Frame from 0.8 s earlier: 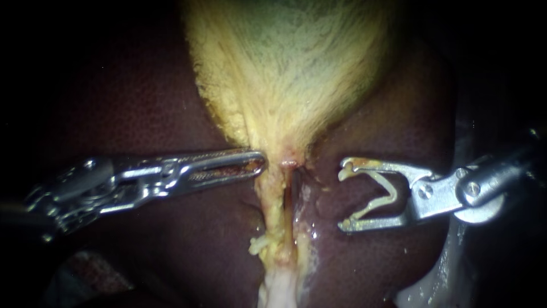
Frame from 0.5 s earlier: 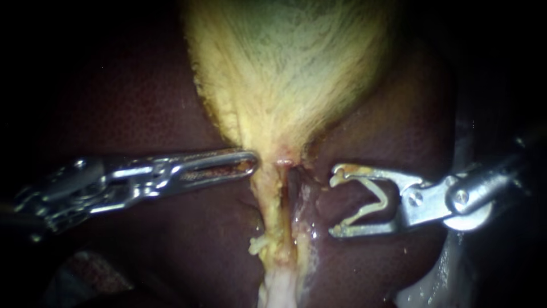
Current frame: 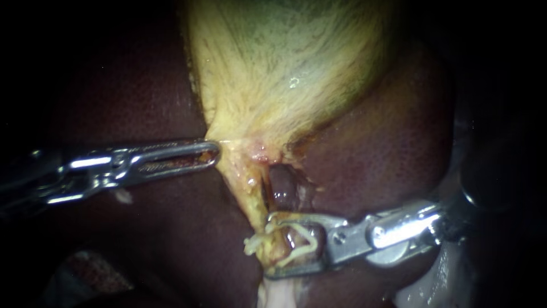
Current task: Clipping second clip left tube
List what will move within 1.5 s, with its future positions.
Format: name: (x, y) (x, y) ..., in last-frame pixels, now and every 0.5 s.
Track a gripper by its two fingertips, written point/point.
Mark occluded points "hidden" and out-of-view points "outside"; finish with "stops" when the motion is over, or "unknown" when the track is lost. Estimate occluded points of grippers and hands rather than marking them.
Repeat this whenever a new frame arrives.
white surgical clip: (291, 244) (279, 226) (270, 230) (263, 233)
right gripper: (269, 217)/(265, 274) (257, 200)/(252, 254) (255, 204)/(244, 257) (254, 208)/(238, 259)

